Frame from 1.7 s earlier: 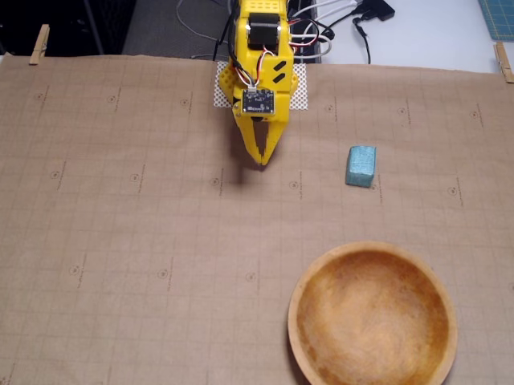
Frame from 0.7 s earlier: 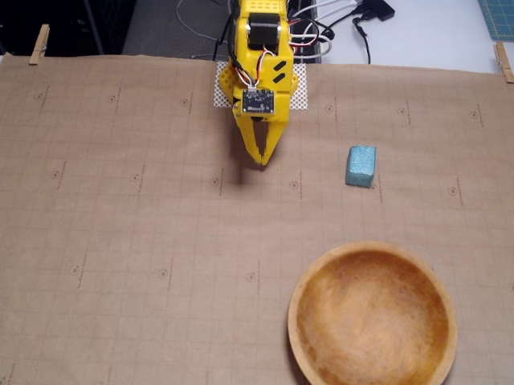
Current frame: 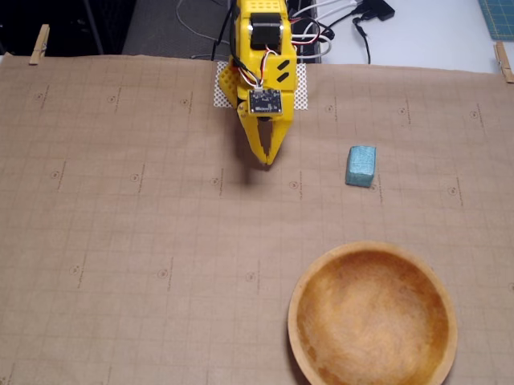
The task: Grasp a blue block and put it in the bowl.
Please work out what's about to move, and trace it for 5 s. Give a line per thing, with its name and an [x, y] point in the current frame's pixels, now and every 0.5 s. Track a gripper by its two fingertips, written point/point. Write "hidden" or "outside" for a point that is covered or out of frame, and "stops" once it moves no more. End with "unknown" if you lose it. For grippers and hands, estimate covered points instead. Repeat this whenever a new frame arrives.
gripper: [267, 165]/[267, 165] [272, 146]/[272, 146] [280, 123]/[280, 123] [318, 153]/[308, 155] [364, 139]/[306, 167] [392, 111]/[329, 158] [382, 131]/[316, 166] [396, 118]/[334, 160] [400, 131]/[333, 163] [398, 148]/[327, 167] [380, 160]/[311, 169]

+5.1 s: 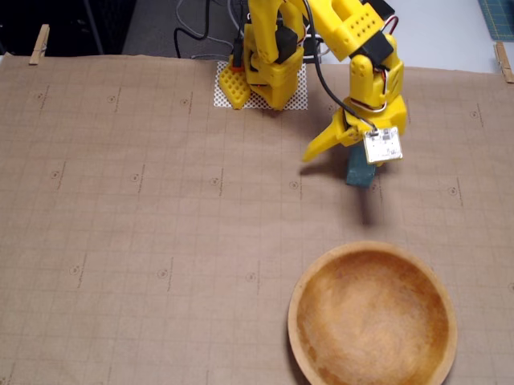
blue block: [361, 166] [359, 165] [359, 165] [366, 166] [375, 163] [388, 140] [380, 124] [345, 138] [347, 193] [379, 248] [380, 295]
gripper: [377, 161]/[308, 169] [373, 164]/[307, 170] [375, 169]/[321, 179] [375, 175]/[353, 179] [375, 175]/[359, 177] [391, 157]/[373, 161] [406, 132]/[386, 139] [354, 146]/[331, 150] [341, 213]/[317, 215] [397, 261]/[374, 266] [389, 316]/[368, 320]

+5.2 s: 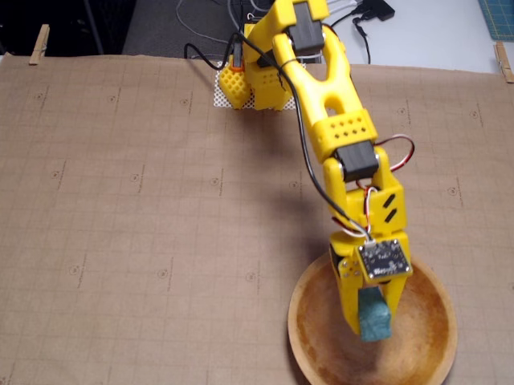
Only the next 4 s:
blue block: [373, 314] [364, 328] [359, 346] stops
gripper: [386, 327]/[365, 331] [375, 341]/[355, 344] [380, 339]/[318, 348] [392, 315]/[315, 329] [391, 222]/[308, 239] [359, 151]/[305, 164] [297, 140]/[293, 140] [279, 159]/[279, 159] [275, 175]/[275, 175]

